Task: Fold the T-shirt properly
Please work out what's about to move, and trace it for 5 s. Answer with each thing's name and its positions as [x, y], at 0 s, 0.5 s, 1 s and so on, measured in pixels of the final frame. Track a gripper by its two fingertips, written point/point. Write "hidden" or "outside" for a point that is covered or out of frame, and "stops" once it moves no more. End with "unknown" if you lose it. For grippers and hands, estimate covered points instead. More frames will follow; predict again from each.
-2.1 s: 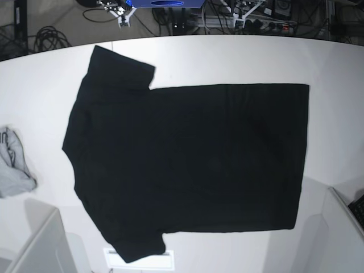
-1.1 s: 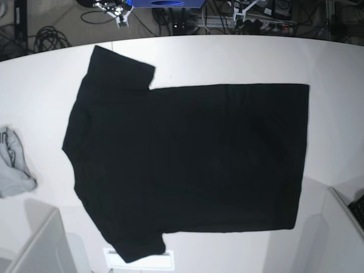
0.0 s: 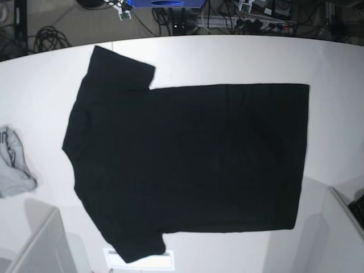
robot's left gripper: outside outside [268, 3]/[268, 3] [283, 19]/[283, 19] [294, 40]/[294, 40] [308, 65]/[297, 66] [347, 80]/[326, 84] [340, 77]/[320, 83] [324, 82]/[306, 89] [304, 94]/[287, 100] [297, 97]/[297, 97]
robot's right gripper: [128, 1]/[128, 1] [104, 4]/[104, 4] [96, 12]/[96, 12] [66, 25]/[66, 25] [66, 65]/[66, 65] [94, 87]/[74, 81] [91, 89]/[74, 81] [104, 86]/[88, 80] [96, 83]/[95, 83] stops

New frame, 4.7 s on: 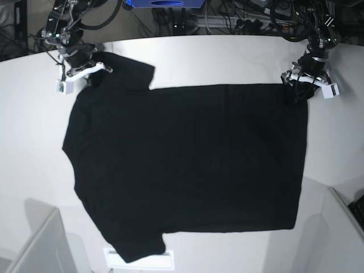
black T-shirt: [180, 156] [182, 146] [183, 137] [183, 134] [183, 132] [184, 139] [186, 148] [188, 156] [189, 159] stops
robot's left gripper: [303, 97]/[287, 103] [299, 96]/[298, 96] [305, 72]/[304, 72] [304, 76]/[304, 76] [303, 88]/[303, 88] [307, 103]/[306, 103] [307, 110]/[306, 110] [311, 116]/[311, 116] [311, 123]/[310, 124] [315, 130]/[314, 130] [315, 130]/[314, 131]
robot's right gripper: [96, 83]/[95, 83] [95, 80]/[95, 80] [90, 63]/[90, 63] [88, 66]/[87, 66] [87, 88]/[86, 88] [88, 111]/[87, 111] [93, 128]/[92, 128] [96, 140]/[95, 140] [107, 151]/[107, 150] [107, 154]/[107, 154] [116, 162]/[115, 162]

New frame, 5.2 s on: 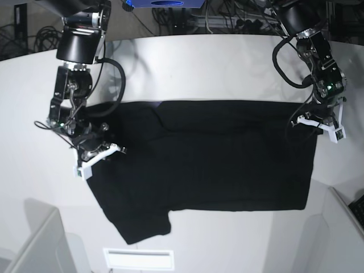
black T-shirt: [191, 160] [191, 160] [189, 160] [189, 160] [189, 160] [189, 160] [189, 160] [190, 159] [189, 151] [190, 134] [189, 121]
robot's left gripper: [313, 133]/[313, 133] [312, 137]/[312, 137] [327, 142]/[310, 151] [347, 93]/[333, 108] [343, 90]/[330, 105] [330, 96]/[318, 112] [322, 115]/[310, 130] [316, 117]/[316, 118] [320, 115]/[319, 116] [319, 96]/[318, 97] [323, 78]/[322, 79]
robot's right gripper: [114, 162]/[114, 161] [110, 160]/[110, 160] [99, 160]/[90, 155] [81, 119]/[73, 103] [86, 120]/[78, 104] [85, 121]/[79, 110] [84, 120]/[78, 110] [84, 117]/[84, 116] [76, 114]/[76, 114] [75, 96]/[74, 95] [77, 76]/[76, 76]

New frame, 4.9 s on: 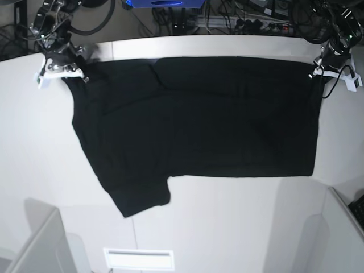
black T-shirt: [189, 122] [189, 117] [189, 112] stops
robot's left gripper: [321, 83]/[320, 84] [321, 68]/[320, 69] [321, 68]/[320, 68] [351, 55]/[337, 69] [357, 84]/[347, 93] [350, 95]/[350, 95] [350, 91]/[350, 91] [363, 85]/[363, 86] [362, 86]/[362, 86] outside/[348, 126] [347, 150]/[325, 163]
robot's right gripper: [76, 82]/[75, 81] [77, 67]/[77, 66] [77, 65]/[77, 64] [65, 70]/[57, 59] [69, 106]/[59, 96] [83, 167]/[70, 158] [105, 187]/[93, 178] [114, 183]/[96, 177] [119, 184]/[104, 179] [109, 181]/[109, 181] [110, 181]/[109, 181]

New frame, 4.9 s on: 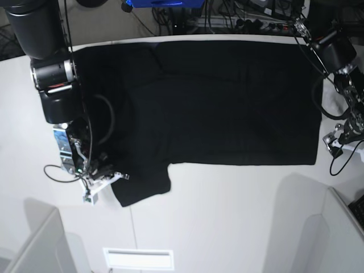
black T-shirt: [189, 110] [189, 110] [189, 110] [189, 110] [189, 110] [189, 110] [189, 109] [190, 104] [192, 96] [193, 90] [193, 84]
robot's left gripper: [351, 141]/[330, 155] [330, 157]/[308, 167] [327, 158]/[304, 167] [326, 159]/[306, 167] [309, 164]/[308, 165] [307, 166]/[306, 167] [313, 160]/[312, 161] [326, 149]/[325, 149] [330, 138]/[329, 138] [334, 130]/[333, 130] [333, 123]/[332, 123]
robot's right gripper: [110, 181]/[109, 181] [109, 181]/[109, 181] [109, 181]/[109, 181] [109, 181]/[109, 181] [109, 181]/[109, 181] [105, 185]/[105, 185] [99, 179]/[99, 179] [93, 174]/[93, 174] [80, 164]/[80, 164] [76, 145]/[76, 145] [72, 131]/[71, 131]

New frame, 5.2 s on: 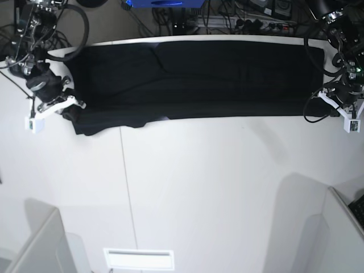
black T-shirt: [193, 82] [193, 80] [193, 78] [194, 78] [195, 77] [195, 77] [195, 82] [197, 95] [197, 101] [197, 101] [194, 102]
robot's left gripper: [332, 116]/[331, 116] [331, 110]/[330, 110] [331, 100]/[330, 100] [329, 91]/[328, 91] [332, 87]/[322, 87] [320, 93]/[320, 93] [310, 87]/[310, 87] [311, 108]/[311, 108] [317, 117]/[317, 117] [311, 111]/[311, 111] [310, 106]/[310, 106]
robot's right gripper: [73, 123]/[73, 123] [71, 107]/[71, 107] [73, 88]/[72, 88] [74, 84]/[74, 84] [77, 87]/[69, 81] [84, 90]/[84, 90] [84, 81]/[84, 81] [78, 111]/[78, 111] [75, 132]/[75, 132] [89, 146]/[89, 146] [75, 139]/[75, 139]

